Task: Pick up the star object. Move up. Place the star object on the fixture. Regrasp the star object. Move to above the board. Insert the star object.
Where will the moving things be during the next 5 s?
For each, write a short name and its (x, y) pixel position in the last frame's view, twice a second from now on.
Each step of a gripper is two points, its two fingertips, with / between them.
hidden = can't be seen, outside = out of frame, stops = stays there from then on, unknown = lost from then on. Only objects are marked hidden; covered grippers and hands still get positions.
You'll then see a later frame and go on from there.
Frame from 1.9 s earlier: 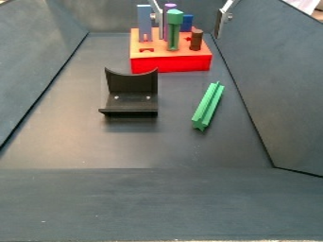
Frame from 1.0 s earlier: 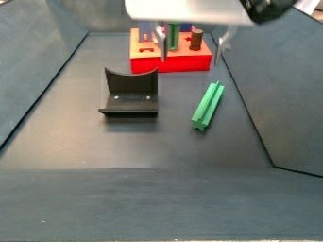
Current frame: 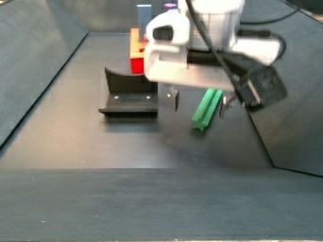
green star-shaped bar: (208, 106) (208, 106) (209, 107) (211, 107) (211, 107) (213, 93) (216, 77) (220, 57) (227, 33) (199, 28) (179, 28)
gripper: (178, 109)/(217, 115) (179, 112)/(218, 119) (197, 120)/(214, 123) (199, 120)/(216, 123) (198, 119)/(215, 122) (199, 111)/(217, 114) (201, 97)/(220, 100) (205, 75)/(226, 78) (211, 46)/(234, 49) (189, 41)/(210, 42) (169, 40)/(189, 41)

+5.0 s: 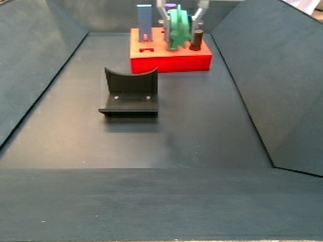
green star-shaped bar: (179, 28) (166, 27) (148, 18) (135, 15) (129, 24) (132, 56) (131, 73) (131, 76) stops
gripper: (169, 40)/(189, 41) (153, 39)/(173, 40) (138, 33)/(159, 34) (125, 31)/(146, 31) (120, 44)/(140, 43) (123, 74)/(141, 74) (123, 96)/(139, 96) (111, 95)/(147, 95) (106, 72)/(146, 72) (102, 53)/(144, 52) (100, 9)/(143, 7)

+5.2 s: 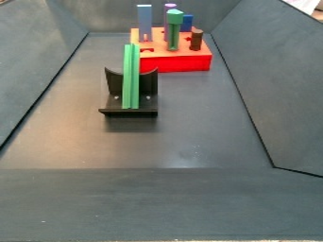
green star-shaped bar: (131, 76) (131, 76) (131, 76) (131, 76) (131, 76) (131, 76) (131, 76) (131, 76) (126, 69) (117, 56) (104, 30)
gripper: outside outside outside outside outside outside (108, 12)/(150, 9) (112, 42)/(150, 40) (114, 64)/(150, 62) (114, 49)/(130, 48) (98, 15)/(116, 14)

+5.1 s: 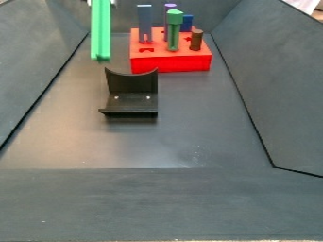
green star-shaped bar: (101, 24) (93, 1) hidden hidden hidden hidden hidden hidden (188, 1) (185, 4) (184, 8)
gripper: (95, 8)/(113, 6) outside outside outside outside outside outside outside outside outside outside

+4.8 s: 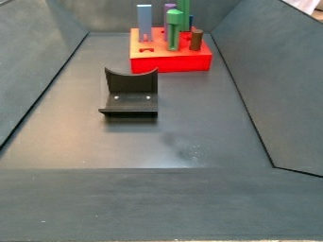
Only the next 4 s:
green star-shaped bar: (184, 7) (184, 10) (184, 14) (187, 15) (188, 15) (189, 16) (190, 18) (186, 21) (185, 27)
gripper: outside outside outside outside outside outside outside (180, 13)/(192, 14) (179, 18)/(191, 19)

